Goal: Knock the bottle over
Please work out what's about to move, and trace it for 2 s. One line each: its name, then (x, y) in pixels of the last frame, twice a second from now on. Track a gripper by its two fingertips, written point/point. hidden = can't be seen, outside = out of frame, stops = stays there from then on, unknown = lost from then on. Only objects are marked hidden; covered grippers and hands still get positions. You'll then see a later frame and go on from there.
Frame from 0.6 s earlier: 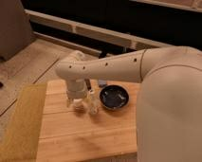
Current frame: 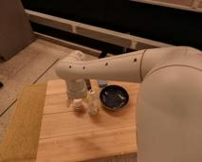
robot's right gripper: (71, 107)/(90, 104) (71, 107)/(90, 104) (71, 107)/(90, 104) (71, 107)/(90, 104) (76, 107)/(95, 105)

